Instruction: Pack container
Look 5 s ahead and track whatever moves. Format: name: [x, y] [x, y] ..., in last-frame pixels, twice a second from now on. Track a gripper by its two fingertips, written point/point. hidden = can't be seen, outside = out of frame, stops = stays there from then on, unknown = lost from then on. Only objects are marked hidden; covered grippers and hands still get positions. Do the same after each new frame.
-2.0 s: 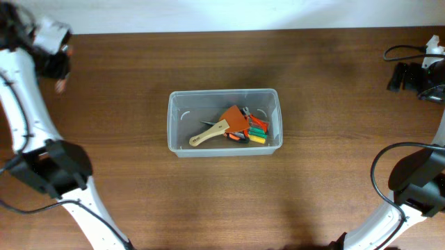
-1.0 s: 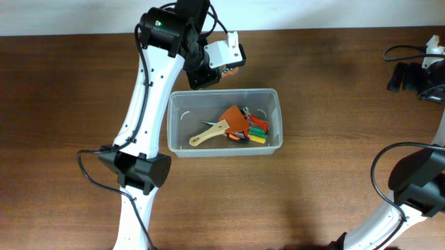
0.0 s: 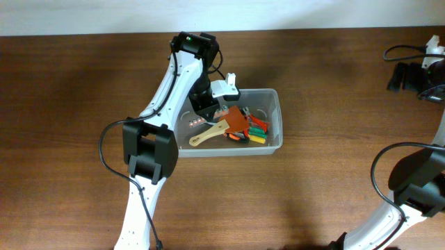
orange socket rail: [209, 117] [202, 115] stops
robot's left gripper: [209, 119]/[210, 120] [208, 121]/[211, 128] [205, 115]/[211, 126] [202, 53]/[218, 77] [119, 20]/[161, 47] [108, 101]/[153, 126] [107, 157]/[155, 173] [132, 161]/[169, 164] [125, 151]/[163, 157] [122, 150]/[161, 158] [112, 154]/[152, 158]

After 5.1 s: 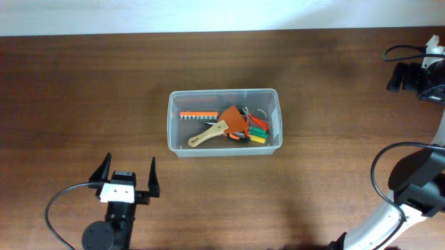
robot's right gripper: [389, 87]/[425, 96] [389, 87]/[425, 96] [389, 87]/[425, 96] [389, 87]/[425, 96] [389, 87]/[425, 96] [391, 82]/[427, 91] [391, 32]/[439, 34] [345, 92]/[397, 84] [334, 134]/[385, 127] [328, 145]/[376, 139] [312, 149]/[353, 142]

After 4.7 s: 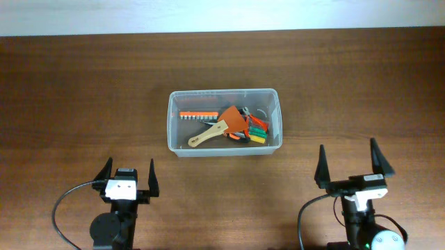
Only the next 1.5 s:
robot's right gripper: [323, 145]/[369, 139] [308, 154]/[346, 147] [306, 157]/[343, 149] [306, 157]/[343, 149]

